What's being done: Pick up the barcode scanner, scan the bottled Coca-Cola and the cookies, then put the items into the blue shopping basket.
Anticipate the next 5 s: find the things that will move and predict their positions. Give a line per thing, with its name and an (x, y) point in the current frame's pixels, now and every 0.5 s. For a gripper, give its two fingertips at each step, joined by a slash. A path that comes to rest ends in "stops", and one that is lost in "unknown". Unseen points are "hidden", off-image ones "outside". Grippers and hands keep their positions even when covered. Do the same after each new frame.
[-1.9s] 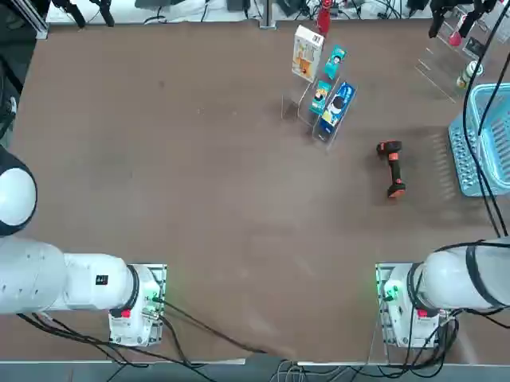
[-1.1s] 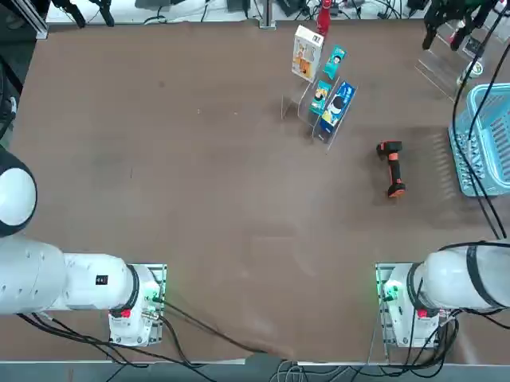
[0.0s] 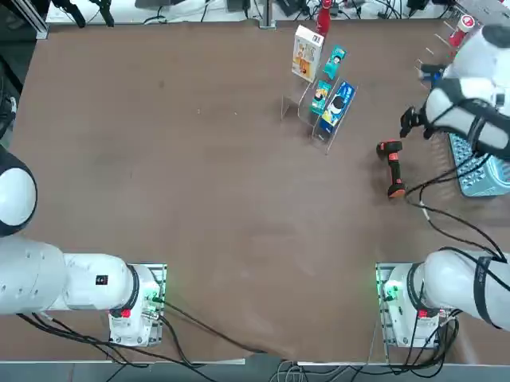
black and orange barcode scanner: (392, 166) (392, 166) (392, 166) (392, 166) (392, 166) (395, 158) (401, 127) (391, 92) (367, 75) (360, 68) (356, 72)
right gripper: (402, 135)/(426, 138) (395, 146)/(418, 148) (389, 156)/(410, 159) (383, 165)/(402, 167) (385, 166)/(399, 167) (388, 158)/(400, 159) (393, 125)/(406, 126) (382, 88)/(396, 90) (360, 64)/(373, 71) (357, 56)/(363, 65) (352, 58)/(357, 68)

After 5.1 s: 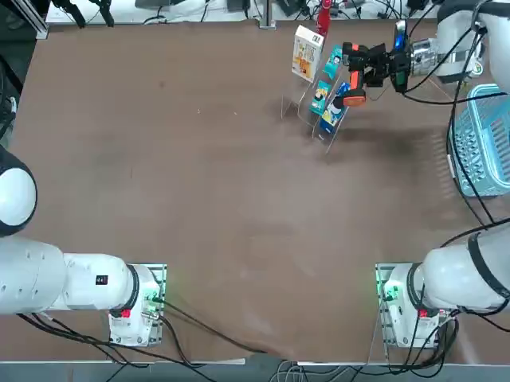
black and orange barcode scanner: (355, 73) (349, 75) (347, 72) (345, 74) (344, 76) (344, 72) (343, 69) (342, 66) (339, 72) (339, 85) (339, 90)
right gripper: (351, 59)/(355, 68) (346, 60)/(351, 70) (344, 57)/(348, 68) (343, 60)/(346, 70) (342, 61)/(345, 72) (341, 58)/(345, 68) (341, 54)/(344, 65) (341, 52)/(344, 62) (337, 58)/(340, 68) (334, 72)/(339, 81) (335, 76)/(339, 85)

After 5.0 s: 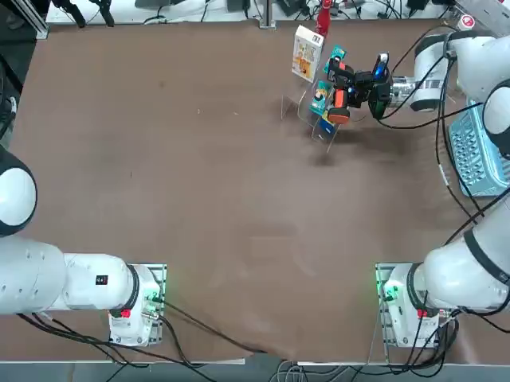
black and orange barcode scanner: (339, 90) (357, 89) (390, 93) (401, 107) (402, 121) (399, 145) (398, 160) (396, 168) stops
right gripper: (335, 76)/(339, 85) (351, 76)/(357, 84) (382, 83)/(391, 88) (393, 100)/(403, 102) (393, 117)/(404, 117) (391, 143)/(403, 142) (390, 160)/(402, 158) (387, 166)/(402, 165) (389, 144)/(411, 144) (408, 84)/(431, 83) (422, 36)/(448, 33)

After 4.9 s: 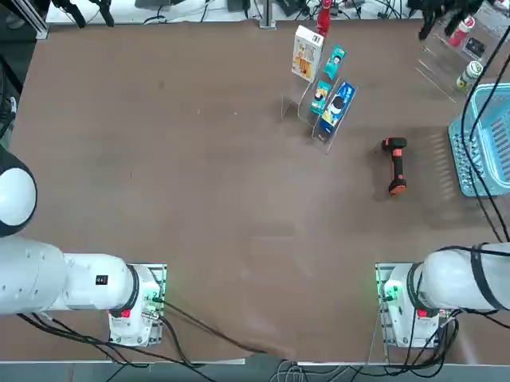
right gripper: (422, 39)/(448, 35) (422, 28)/(450, 27) (416, 23)/(444, 21) (403, 22)/(430, 18) (360, 17)/(385, 12) (326, 18)/(348, 12) (318, 19)/(338, 13) (319, 18)/(336, 14) (320, 16)/(332, 13) stops

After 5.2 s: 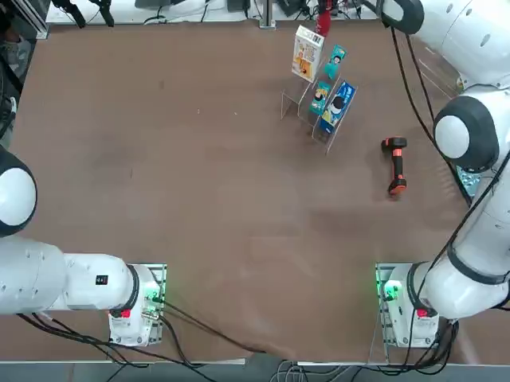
red Coca-Cola bottle: (324, 17) (355, 29) (423, 24) (477, 51) (504, 88) (506, 112) (502, 119) (498, 126) (496, 130) stops
right gripper: (320, 12)/(331, 10) (351, 10)/(363, 8) (420, 4)/(433, 3) (453, 11)/(466, 11) outside outside outside (505, 122)/(508, 126) (500, 127)/(508, 131) (502, 127)/(508, 131) (504, 115)/(508, 124)

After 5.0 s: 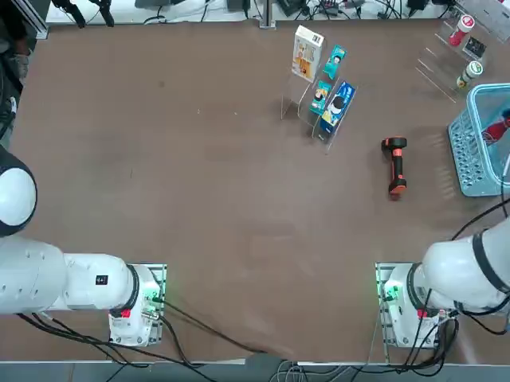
right gripper: (504, 115)/(508, 124) (489, 68)/(505, 71) (474, 22)/(500, 17) (413, 24)/(436, 13) (363, 28)/(385, 16) (324, 33)/(343, 19) (308, 36)/(327, 20) (302, 38)/(320, 21) (301, 43)/(319, 26) (300, 50)/(316, 32) (301, 51)/(315, 33)

